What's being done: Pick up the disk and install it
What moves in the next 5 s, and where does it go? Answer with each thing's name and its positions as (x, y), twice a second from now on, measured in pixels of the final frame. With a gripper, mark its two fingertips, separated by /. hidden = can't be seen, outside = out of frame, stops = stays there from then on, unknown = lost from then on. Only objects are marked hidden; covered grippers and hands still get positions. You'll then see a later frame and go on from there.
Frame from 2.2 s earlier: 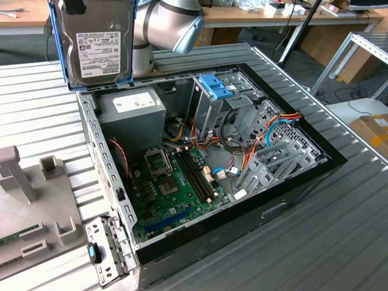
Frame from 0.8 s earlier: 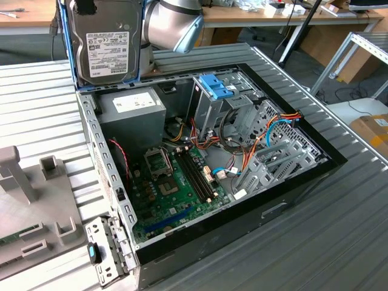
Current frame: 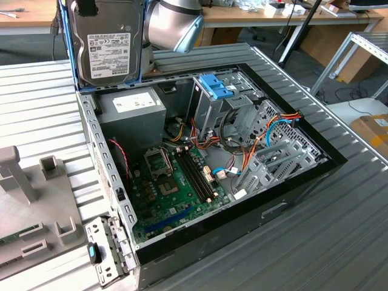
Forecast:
hard disk in blue caddy: (106, 38) (106, 39) (107, 39) (110, 41) (112, 42) (113, 42) (114, 42) (120, 42) (134, 41) (146, 41) (150, 40)
gripper: (80, 4)/(86, 16) (80, 5)/(86, 16) (80, 5)/(86, 16) (82, 7)/(88, 18) (86, 8)/(92, 19) (86, 8)/(93, 19) (87, 8)/(93, 19) (89, 8)/(95, 19) (108, 8)/(115, 19) (124, 8)/(131, 19) (133, 8)/(140, 18)

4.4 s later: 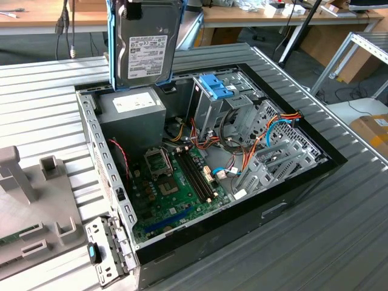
hard disk in blue caddy: (145, 41) (149, 40) (153, 40) (157, 40) (162, 40) (166, 40) (171, 40) (175, 40) (177, 41) stops
gripper: (123, 8)/(131, 19) (131, 8)/(139, 18) (136, 8)/(144, 18) (138, 8)/(146, 18) (145, 7)/(152, 18) (155, 7)/(163, 17) (157, 8)/(165, 18) (159, 8)/(167, 18) (162, 9)/(170, 19) stops

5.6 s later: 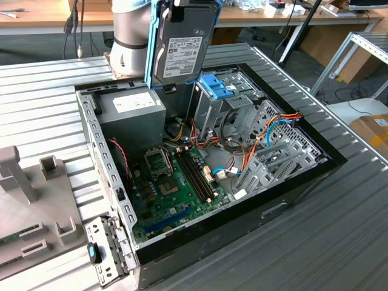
hard disk in blue caddy: (181, 42) (188, 49) (195, 55) (201, 61) (206, 65) (210, 70) (215, 75) (219, 79) (222, 84) (226, 89) (228, 90)
gripper: (165, 10)/(173, 20) (173, 17)/(182, 27) (182, 25)/(191, 36) (189, 31)/(199, 43) (194, 35)/(204, 47) (194, 36)/(204, 47) (203, 44)/(213, 57) (204, 46)/(215, 59) (213, 55)/(224, 69) stops

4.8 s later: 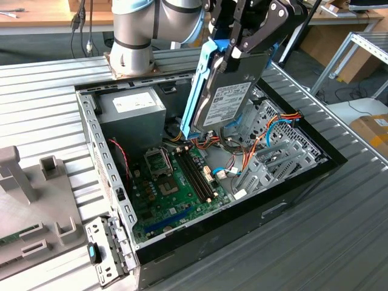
hard disk in blue caddy: (227, 89) (230, 93) (234, 97) (237, 101) (244, 110) (249, 115) (253, 114) (262, 111) (270, 112) (275, 114) (286, 114)
gripper: (213, 56)/(225, 69) (215, 57)/(226, 71) (221, 64)/(233, 78) (226, 69)/(239, 84) (234, 78)/(247, 93) (238, 82)/(252, 98) (241, 82)/(255, 98) (253, 79)/(267, 95) (265, 79)/(279, 94) (274, 84)/(289, 100) (288, 82)/(302, 97)

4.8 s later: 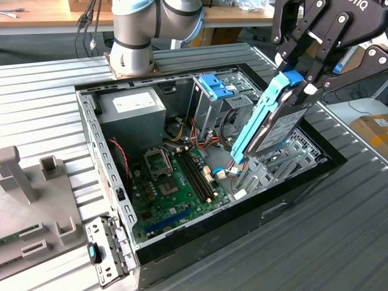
hard disk in blue caddy: (279, 116) (294, 112) (300, 113) (303, 116) (302, 118) (301, 121) (299, 122) (297, 124) (296, 126) (295, 128) (291, 132)
gripper: (277, 84)/(292, 99) (302, 81)/(316, 95) (309, 82)/(323, 96) (312, 86)/(326, 100) (311, 89)/(325, 102) (308, 95)/(321, 108) (307, 95)/(320, 107) (305, 98)/(318, 110) (305, 100)/(317, 113) stops

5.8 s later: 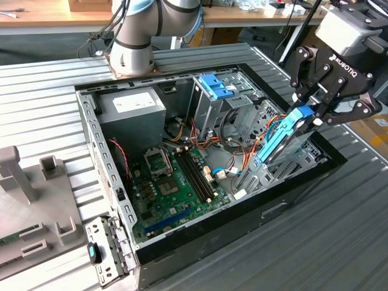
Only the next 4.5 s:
hard disk in blue caddy: (286, 138) (286, 139) (280, 146) (276, 152) (274, 153) (274, 153) (273, 154) (274, 153) (279, 148) (282, 144)
gripper: (294, 114)/(306, 126) (293, 116)/(304, 128) (288, 124)/(299, 136) (283, 131)/(293, 143) (282, 133)/(292, 145) (281, 133)/(292, 145) (281, 131)/(293, 146) (282, 133)/(291, 145) (284, 129)/(294, 141) (295, 114)/(305, 127)

